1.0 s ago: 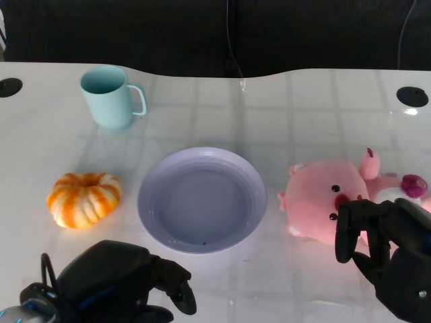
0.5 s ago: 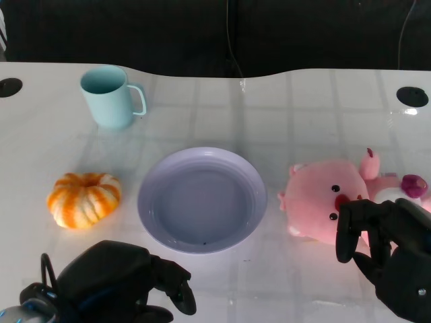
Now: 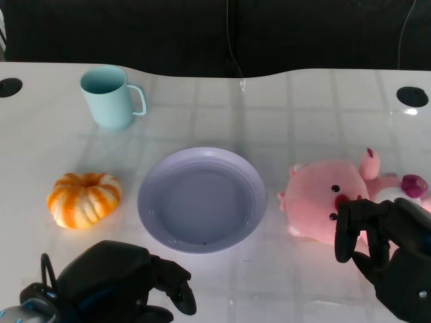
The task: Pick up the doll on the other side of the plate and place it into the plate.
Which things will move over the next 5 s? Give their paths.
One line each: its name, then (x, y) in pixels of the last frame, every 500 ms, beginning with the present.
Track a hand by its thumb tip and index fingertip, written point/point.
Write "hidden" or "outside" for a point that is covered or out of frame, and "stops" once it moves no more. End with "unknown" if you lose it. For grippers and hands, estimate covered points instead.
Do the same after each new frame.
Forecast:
pink plush doll: (355, 203) (355, 203) (355, 203) (357, 203) (360, 195) (362, 182) (360, 178) (358, 170) (299, 153) (230, 156) (220, 176)
left robot hand: (170, 316)/(191, 312) (170, 316)/(191, 312) (169, 316)/(190, 312) (171, 315)/(192, 310) (173, 315)/(193, 311) (174, 318)/(195, 314) (179, 321)/(201, 318) (179, 322)/(201, 320) (179, 322)/(203, 322) (189, 322)/(213, 322) (188, 322)/(213, 322)
right robot hand: (354, 255)/(342, 259) (341, 231)/(318, 211) (363, 235)/(357, 170) (373, 229)/(369, 172) (371, 216)/(372, 176) (366, 199)/(371, 161) (365, 195)/(371, 161) (367, 192)/(374, 155) (311, 179)/(322, 139) (247, 180)/(253, 139) (232, 179)/(227, 135)

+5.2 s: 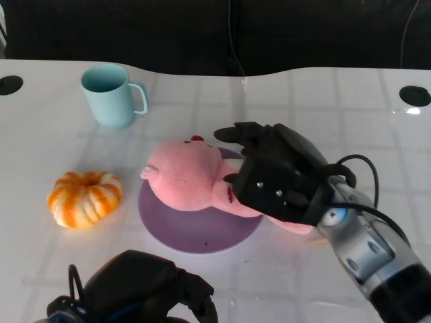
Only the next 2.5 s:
left robot hand: (188, 322)/(213, 322) (189, 322)/(213, 321) (189, 322)/(212, 319) (182, 321)/(205, 319) (177, 320)/(199, 318) (177, 320)/(199, 318)
right robot hand: (226, 178)/(216, 134) (262, 192)/(247, 151) (310, 216)/(289, 186) (355, 248)/(335, 240) (368, 263)/(353, 270) (366, 264)/(352, 271)

